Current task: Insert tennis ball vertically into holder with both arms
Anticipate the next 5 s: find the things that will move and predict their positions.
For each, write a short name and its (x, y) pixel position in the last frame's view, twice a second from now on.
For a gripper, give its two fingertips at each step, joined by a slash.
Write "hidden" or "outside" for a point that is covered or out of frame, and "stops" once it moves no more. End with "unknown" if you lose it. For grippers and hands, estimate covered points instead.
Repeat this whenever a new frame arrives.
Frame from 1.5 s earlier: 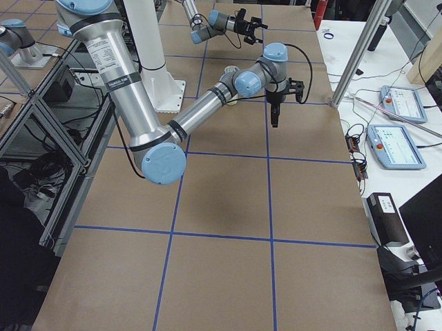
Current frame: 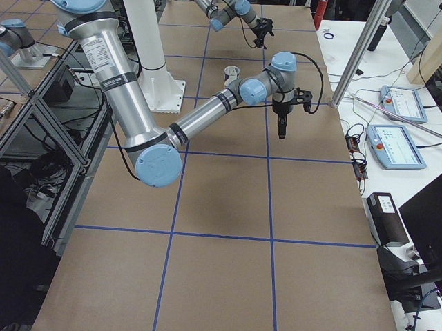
robot's left gripper: (272, 38)/(266, 49) (271, 28)/(269, 37) (265, 11)/(266, 17) (256, 0)/(258, 6) outside/(251, 1) outside outside/(246, 1) stops
robot's right gripper: (282, 123)/(282, 138) (282, 135)/(283, 151) (283, 156)/(285, 173) (281, 175)/(285, 195) (278, 187)/(283, 208) (276, 191)/(281, 212) (272, 192)/(276, 213) (269, 195)/(272, 217) (266, 198)/(269, 220) stops

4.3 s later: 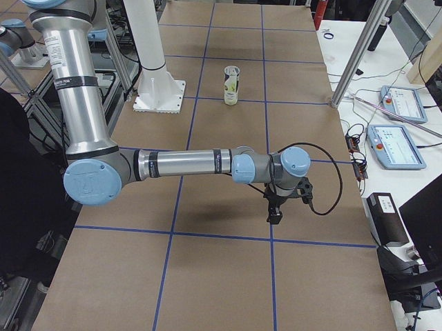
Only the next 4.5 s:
robot's right gripper: (266, 198)/(269, 220) (267, 198)/(270, 220) (267, 201)/(270, 224) (266, 201)/(269, 224) (266, 200)/(268, 223) (264, 200)/(267, 223) (258, 199)/(261, 222) (254, 202)/(256, 225) stops

